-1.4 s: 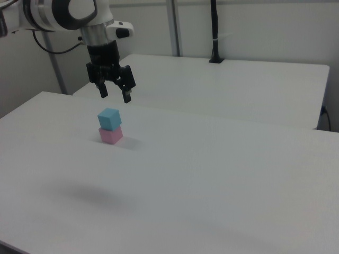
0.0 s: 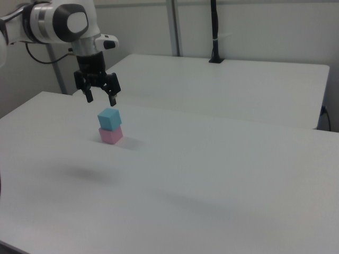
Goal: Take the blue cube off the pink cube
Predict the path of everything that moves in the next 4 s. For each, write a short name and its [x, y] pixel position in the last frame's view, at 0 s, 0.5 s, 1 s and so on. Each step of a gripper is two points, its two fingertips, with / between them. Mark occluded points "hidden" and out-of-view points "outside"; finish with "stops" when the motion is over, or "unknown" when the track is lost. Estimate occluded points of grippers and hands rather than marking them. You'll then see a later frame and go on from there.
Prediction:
blue cube: [110, 119] [110, 119] [110, 119] [109, 119] [123, 115] [160, 105] [185, 119] [209, 137] [233, 155]
gripper: [114, 107]/[93, 104] [121, 105]/[103, 101] [115, 114]/[97, 109] [119, 117]/[103, 113] [116, 112]/[106, 110] [159, 98]/[146, 96] [220, 123]/[206, 121] [244, 152]/[230, 149] [247, 157]/[230, 153]

